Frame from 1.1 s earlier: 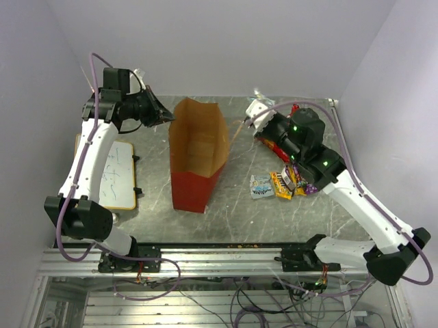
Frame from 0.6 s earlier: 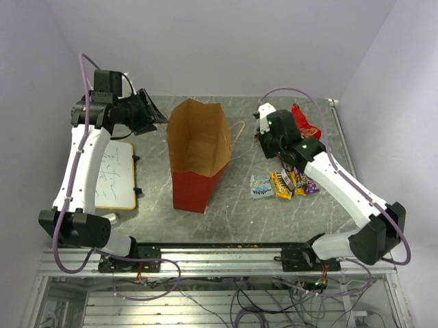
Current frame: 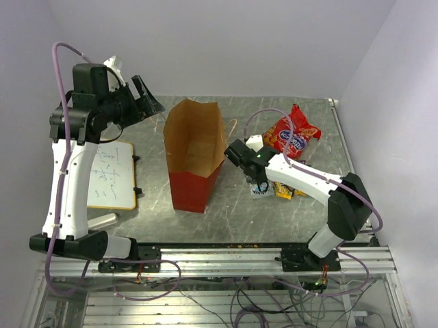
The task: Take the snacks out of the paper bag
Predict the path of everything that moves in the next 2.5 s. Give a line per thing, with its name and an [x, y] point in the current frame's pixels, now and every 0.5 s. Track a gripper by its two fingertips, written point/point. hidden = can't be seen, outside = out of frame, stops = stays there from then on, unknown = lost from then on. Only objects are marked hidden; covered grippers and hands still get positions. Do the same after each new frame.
robot's left gripper: [144, 118]/[164, 108] [144, 119]/[166, 110] [145, 119]/[166, 110] [144, 119]/[166, 111] [133, 104]/[158, 100] [110, 100]/[138, 96]
robot's right gripper: [260, 178]/[260, 178] [258, 178]/[259, 178] [252, 182]/[262, 179] [249, 157]/[277, 154] [296, 111]/[323, 116] [313, 104]/[341, 112]

